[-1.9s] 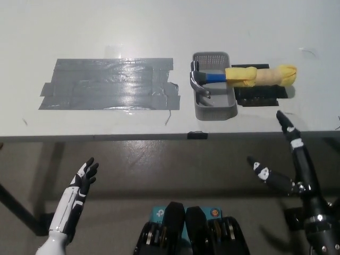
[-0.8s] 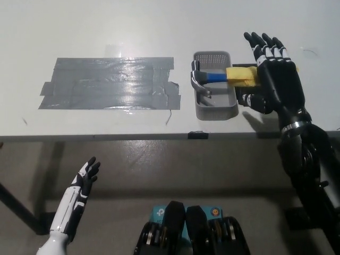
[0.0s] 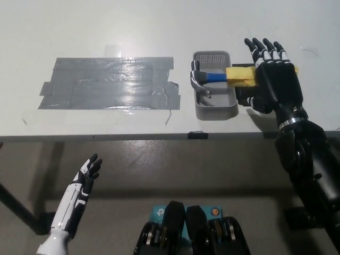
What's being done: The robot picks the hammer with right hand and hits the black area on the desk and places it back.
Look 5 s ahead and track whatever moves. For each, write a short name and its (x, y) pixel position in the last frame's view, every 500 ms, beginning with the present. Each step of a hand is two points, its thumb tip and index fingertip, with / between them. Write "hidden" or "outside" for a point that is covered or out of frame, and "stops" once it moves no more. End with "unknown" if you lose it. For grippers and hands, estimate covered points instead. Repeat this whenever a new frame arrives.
claw hammer with yellow-wrapped blue handle: (244, 78) (244, 78) (244, 78) (244, 78) (246, 79) (246, 70) (256, 49) (279, 38) (312, 34) (311, 48) (295, 70)
left robot hand: (90, 176)/(96, 155) (90, 176)/(96, 155) (90, 176)/(96, 154) (90, 176)/(96, 154) (90, 176)/(96, 154) (90, 175)/(96, 153) (90, 175)/(96, 153) (90, 173)/(95, 151) (89, 172)/(95, 149) stops
right robot hand: (241, 100)/(246, 40) (243, 98)/(248, 40) (242, 94)/(244, 38) (240, 95)/(240, 46) (248, 94)/(251, 65) (248, 86)/(248, 54) (252, 66)/(260, 32) (274, 57)/(285, 20) (312, 54)/(321, 21) (318, 68)/(321, 38) (304, 88)/(299, 57)

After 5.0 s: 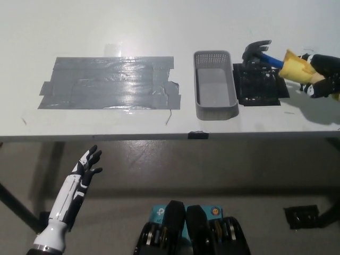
claw hammer with yellow-wrapped blue handle: (295, 70) (300, 76) (327, 19) (308, 42) (299, 90) (310, 69) (290, 73) (288, 77) (277, 78) (274, 78) (274, 78)
left robot hand: (89, 171)/(95, 146) (88, 169)/(95, 145) (88, 169)/(95, 145) (88, 167)/(94, 142) (83, 166)/(89, 141) (82, 165)/(88, 140) (82, 167)/(88, 142) (82, 168)/(88, 142) (82, 168)/(88, 143) (83, 168)/(89, 144) (85, 166)/(91, 142)
right robot hand: (304, 88)/(299, 57) (308, 95)/(307, 66) (339, 38)/(339, 11) (325, 71)/(324, 41) (307, 109)/(309, 80) (324, 88)/(321, 57) (296, 93)/(298, 63) (285, 91)/(289, 60) (271, 81)/(280, 36) (266, 33)/(301, 0) (271, 57)/(316, 15)

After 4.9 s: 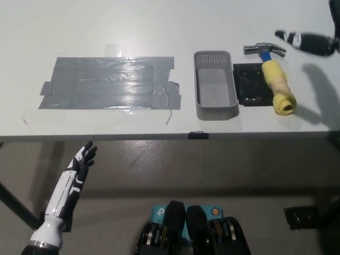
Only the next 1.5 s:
left robot hand: (84, 166)/(90, 142) (88, 163)/(94, 138) (88, 177)/(94, 154) (89, 181)/(96, 159)
right robot hand: (276, 33)/(320, 0) (252, 152)/(296, 75) (239, 189)/(271, 136) (241, 192)/(272, 142)

